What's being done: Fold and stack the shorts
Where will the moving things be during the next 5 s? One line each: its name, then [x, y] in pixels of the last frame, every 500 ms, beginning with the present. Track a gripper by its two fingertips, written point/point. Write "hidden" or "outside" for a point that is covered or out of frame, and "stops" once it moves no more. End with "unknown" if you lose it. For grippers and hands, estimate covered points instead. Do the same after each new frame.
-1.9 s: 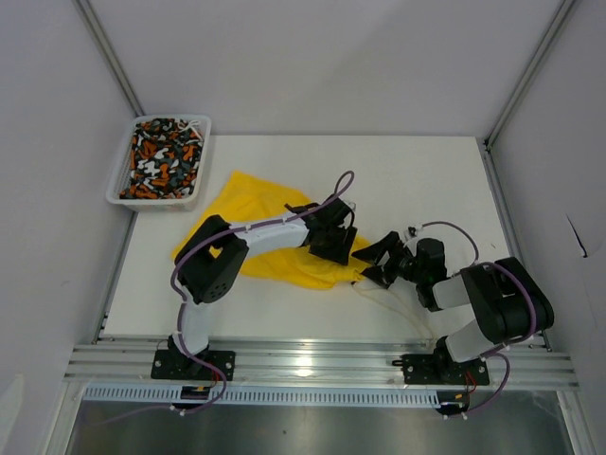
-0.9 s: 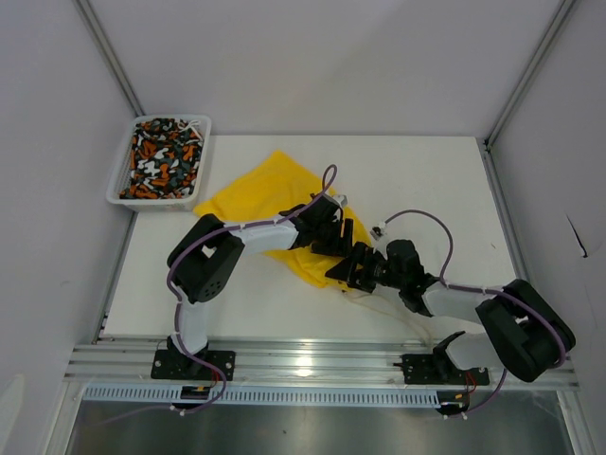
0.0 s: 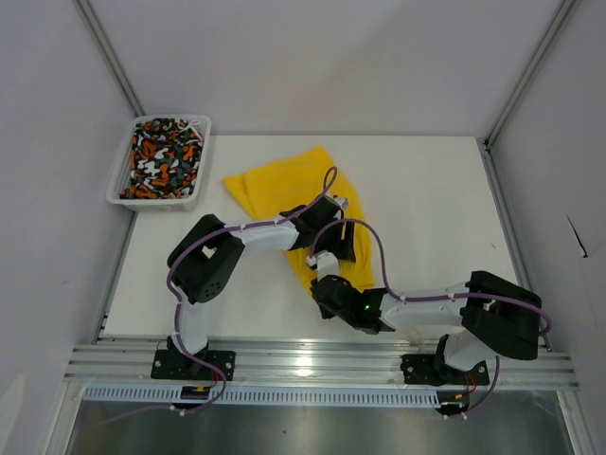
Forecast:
yellow shorts: [305, 214] [309, 216] [313, 218] [314, 218] [314, 218] [314, 218] [314, 218] [314, 222] [291, 232] [279, 236] [277, 230]
robot's left gripper: [334, 258]/[353, 260] [334, 260]/[354, 262] [334, 259]/[354, 261] [326, 242]/[354, 245] [296, 263]/[322, 265] [302, 272]/[321, 274] [311, 277]/[317, 278] [319, 297]/[324, 298] [329, 310]/[334, 311] [335, 309]/[340, 311] [330, 300]/[338, 302]
robot's right gripper: [317, 301]/[319, 300] [300, 320]/[316, 304] [310, 314]/[336, 302] [332, 306]/[353, 319] [344, 298]/[355, 323] [345, 288]/[351, 312] [346, 282]/[351, 306] [344, 279]/[346, 300] [353, 273]/[358, 290] [337, 276]/[347, 288] [354, 263]/[358, 266]

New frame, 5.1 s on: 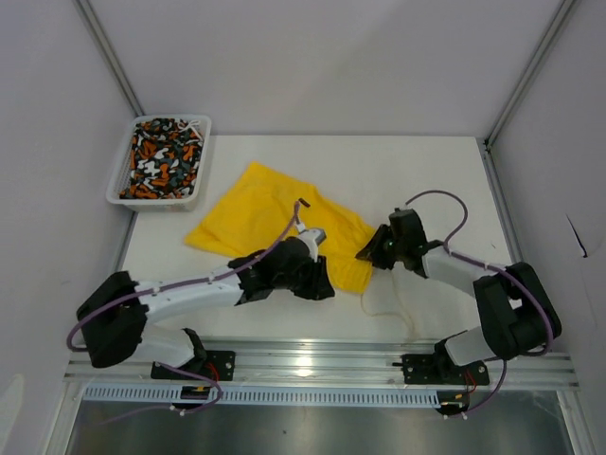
yellow shorts: [277, 229] [304, 233] [298, 238] [301, 233] [308, 226] [309, 221] [305, 220] [305, 220] [309, 220] [315, 220] [315, 220]
robot's left gripper: [325, 290]/[333, 292] [276, 240]/[286, 239] [260, 231]/[268, 229] [254, 240]/[257, 238] [253, 243]/[256, 241] [245, 230]/[250, 228] [255, 229]/[260, 227] [257, 232]/[262, 230] [252, 234]/[257, 232] [249, 236]/[258, 233] [240, 237]/[259, 228]
robot's right gripper: [358, 257]/[362, 259] [384, 252]/[389, 253] [386, 247]/[391, 248] [385, 232]/[388, 234] [396, 223]/[398, 226] [379, 218]/[396, 232] [386, 236]/[403, 251] [391, 238]/[397, 244] [401, 245]/[401, 245] [407, 243]/[408, 243] [407, 242]/[408, 243]

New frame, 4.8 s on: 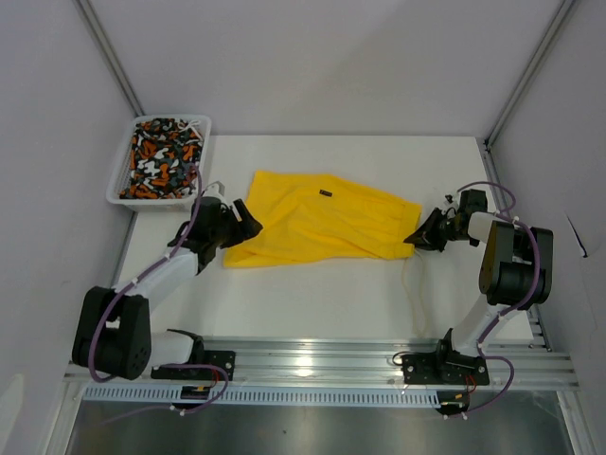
robot's left gripper: [241, 234]/[260, 226] [237, 253]/[255, 241] [237, 252]/[249, 242] [232, 247]/[239, 242] [229, 247]/[243, 237] [231, 241]/[244, 231] [239, 234]/[242, 232] [236, 227]/[236, 227] [229, 236]/[229, 236] [228, 254]/[228, 254] [214, 257]/[230, 247]

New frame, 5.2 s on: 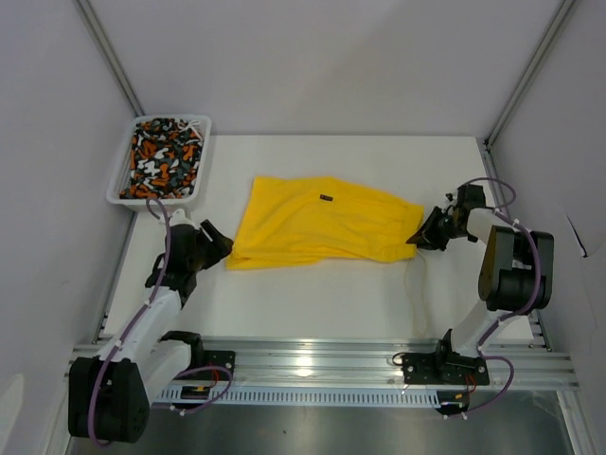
yellow shorts: [319, 222] [314, 226] [314, 227] [310, 225] [312, 228] [319, 235] [319, 235] [319, 235] [320, 234] [326, 234] [328, 229]
robot's left gripper: [215, 252]/[231, 241] [273, 223]/[287, 219] [311, 230]/[318, 227] [333, 247]/[338, 246] [332, 247]/[337, 246] [327, 247]/[332, 246] [327, 247]/[332, 246] [326, 247]/[332, 246] [326, 247]/[332, 246] [330, 253]/[335, 252] [338, 256]/[343, 255]
robot's right gripper: [408, 243]/[410, 244] [400, 248]/[402, 250] [400, 248]/[402, 249] [385, 224]/[386, 225] [381, 230]/[382, 231] [390, 268]/[403, 279] [395, 264]/[408, 281] [394, 248]/[403, 265] [394, 255]/[395, 257] [406, 240]/[406, 240] [396, 204]/[396, 204]

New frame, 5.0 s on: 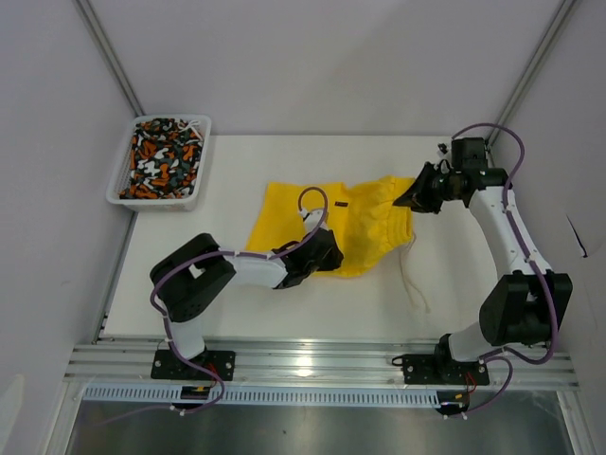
yellow shorts: [329, 228] [324, 229] [318, 231] [313, 229] [305, 230] [302, 236] [298, 238] [296, 241] stops
robot's left gripper: [337, 256]/[342, 256] [356, 260]/[362, 260] [256, 228]/[278, 218] [238, 251]/[261, 240] [253, 249]/[262, 245] [251, 259]/[260, 255] [251, 259]/[259, 256] [252, 259]/[258, 256] [253, 261]/[259, 259] [250, 263]/[257, 261] [236, 257]/[241, 254]
robot's right gripper: [397, 205]/[398, 206] [387, 203]/[387, 204] [381, 203]/[382, 203] [369, 195]/[370, 195] [350, 191]/[351, 191] [325, 200]/[326, 201] [305, 210]/[306, 210] [293, 227]/[294, 227] [261, 232]/[286, 239] [262, 216]/[272, 220] [272, 209]/[273, 209]

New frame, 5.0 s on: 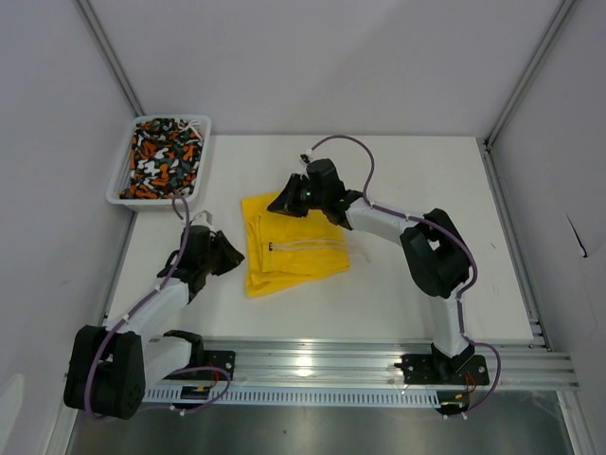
robot's left gripper: [237, 259]/[242, 257] [245, 234]/[247, 233] [249, 231]/[249, 230] [248, 231]/[248, 231] [236, 229]/[236, 229] [246, 219]/[247, 218] [260, 225]/[260, 224] [263, 222]/[264, 221] [246, 214]/[266, 203] [234, 231]/[256, 219] [229, 236]/[251, 224]
robot's right gripper: [270, 208]/[271, 209] [282, 210]/[285, 211] [273, 223]/[275, 223] [264, 225]/[268, 226] [270, 221]/[274, 222] [261, 257]/[264, 257] [257, 260]/[261, 261] [273, 218]/[294, 222] [325, 190]/[344, 200] [315, 203]/[329, 212] [313, 211]/[314, 211]

